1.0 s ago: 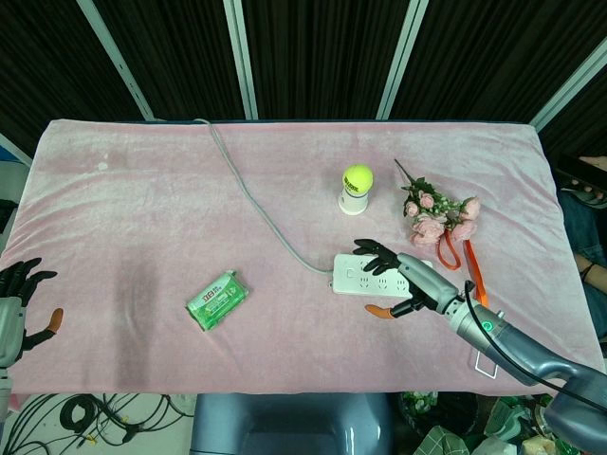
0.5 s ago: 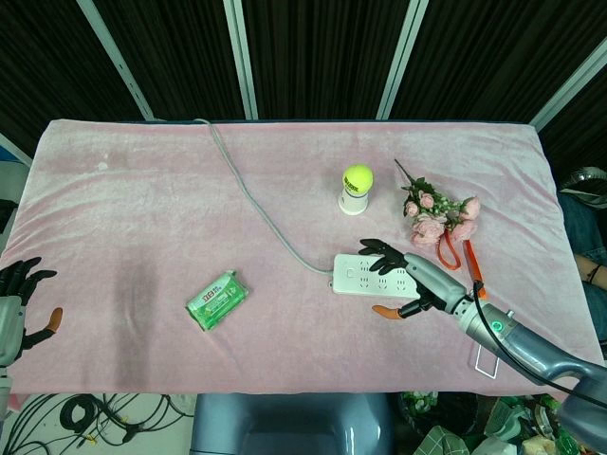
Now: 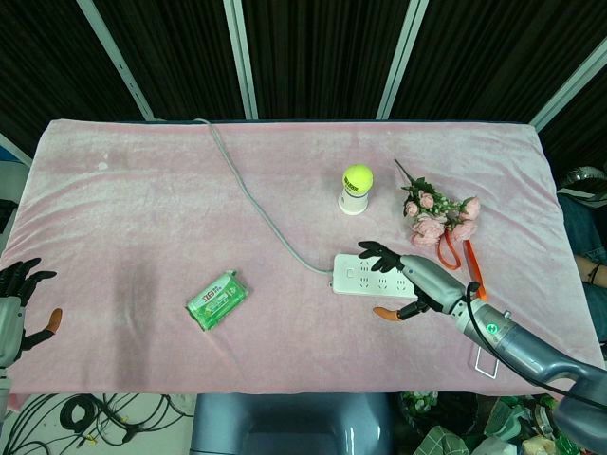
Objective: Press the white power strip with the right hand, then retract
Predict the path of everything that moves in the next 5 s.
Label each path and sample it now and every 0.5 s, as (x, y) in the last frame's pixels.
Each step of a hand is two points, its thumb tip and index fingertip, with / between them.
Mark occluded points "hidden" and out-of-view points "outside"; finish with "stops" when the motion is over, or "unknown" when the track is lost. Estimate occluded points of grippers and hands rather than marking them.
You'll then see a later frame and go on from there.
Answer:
right robot hand: (374, 309)/(358, 256) (394, 276)/(371, 239) (383, 281)/(364, 255) (373, 288)/(355, 264) (370, 292)/(352, 269) (368, 294)/(349, 272) (366, 297)/(347, 274) (366, 292)/(347, 266) (377, 282)/(360, 245) (444, 293)/(440, 234) (519, 324)/(529, 266)

